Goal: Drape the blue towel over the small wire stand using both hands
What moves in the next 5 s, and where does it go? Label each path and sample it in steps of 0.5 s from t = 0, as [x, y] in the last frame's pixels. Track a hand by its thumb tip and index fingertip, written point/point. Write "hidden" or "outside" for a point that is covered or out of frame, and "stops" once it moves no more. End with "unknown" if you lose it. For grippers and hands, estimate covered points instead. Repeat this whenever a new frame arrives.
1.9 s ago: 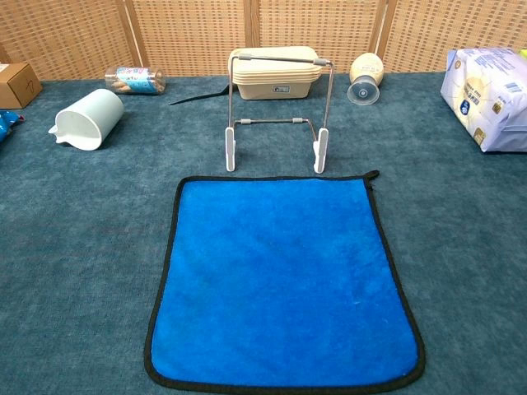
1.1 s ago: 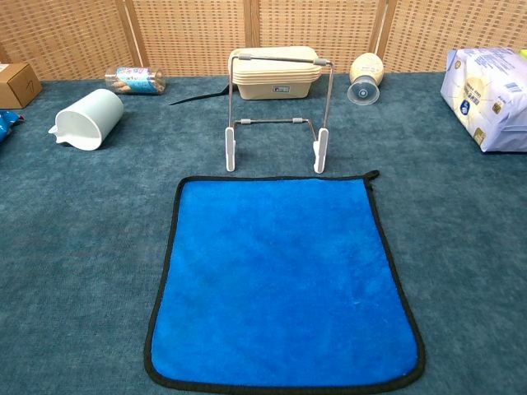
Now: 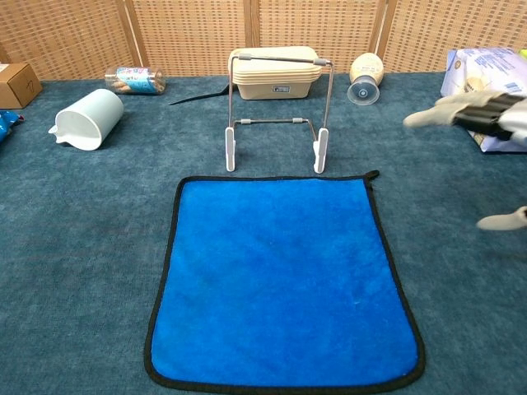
blue towel with black trim: [284, 283] [284, 283] [284, 283] [284, 283] [283, 283] [280, 283] [269, 283] stops
left robot hand: outside [0, 202]/[3, 137] [0, 211]/[8, 145] [0, 214]/[6, 150] outside outside outside outside [0, 257]/[27, 192] [72, 244]/[116, 177] [131, 250]/[183, 191]
right robot hand: [478, 224]/[404, 123] [432, 240]/[357, 151] [412, 251]/[337, 170] [397, 255]/[322, 176] [380, 252]/[303, 174] [365, 252]/[287, 184] [346, 230]/[287, 206] [346, 234]/[323, 239] [346, 234]/[322, 239] [343, 229]/[317, 232] [344, 225]/[318, 228]

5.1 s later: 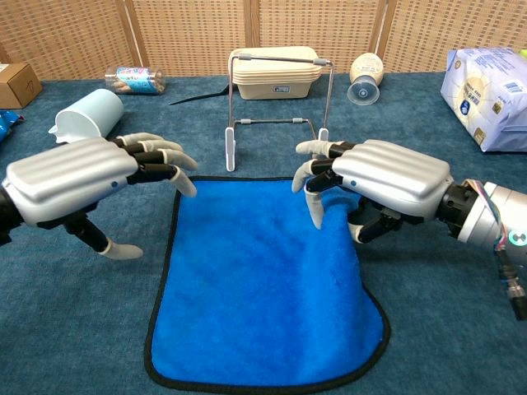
blue towel with black trim: [268, 284] [268, 284] [268, 284] [269, 283] [273, 280] [281, 276] [280, 275] [278, 259] [274, 222] [268, 138] [267, 59]
left robot hand: [141, 253]/[194, 195] [156, 271]/[213, 214] [165, 275]/[222, 218] [177, 267]/[231, 211] [195, 256]/[240, 215] [217, 249]/[228, 243] [210, 242]/[217, 237] [201, 219]/[208, 214] [191, 178]/[200, 170] [177, 82]/[189, 72] [178, 0]/[191, 0]
right robot hand: [344, 225]/[319, 228] [346, 223]/[320, 226] [346, 223]/[321, 226] [348, 221]/[324, 225] [350, 220]/[325, 224] [357, 214]/[332, 218] [354, 214]/[329, 217] [350, 200]/[324, 201] [349, 160]/[321, 155] [357, 67]/[324, 63] outside

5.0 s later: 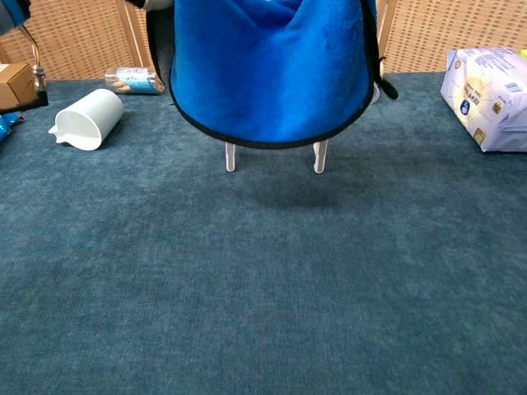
blue towel with black trim: [267, 59] [268, 27] [268, 2] [272, 16] [278, 41] [275, 55] [269, 61] [266, 66] [268, 66] [275, 68] [277, 75]
left robot hand: [178, 0]/[191, 0] outside outside outside outside [213, 8]/[220, 0] [202, 15]/[206, 4] [194, 21]/[193, 8] [193, 22]/[191, 9] [202, 28]/[201, 16] [202, 35]/[204, 19]
right robot hand: outside outside outside outside outside [342, 0]/[319, 0] [336, 5]/[317, 1] [337, 15]/[323, 5] [346, 23]/[334, 10] [352, 25]/[341, 13] [354, 33]/[340, 19]

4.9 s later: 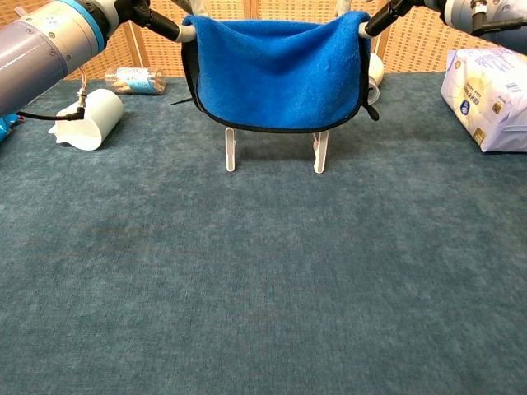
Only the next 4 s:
blue towel with black trim: [277, 72] [278, 90] [278, 101] [282, 105] [278, 109] stops
left robot hand: [203, 32]/[203, 21] [201, 47]/[207, 12] [198, 58]/[206, 0] [194, 66]/[202, 0] [181, 63]/[194, 0] [178, 54]/[185, 0] [136, 54]/[148, 0] outside outside
right robot hand: [354, 29]/[341, 18] [356, 48]/[337, 23] [359, 62]/[333, 21] [364, 66]/[333, 8] [371, 73]/[338, 5] [389, 81]/[352, 12] [422, 69]/[391, 0] outside outside

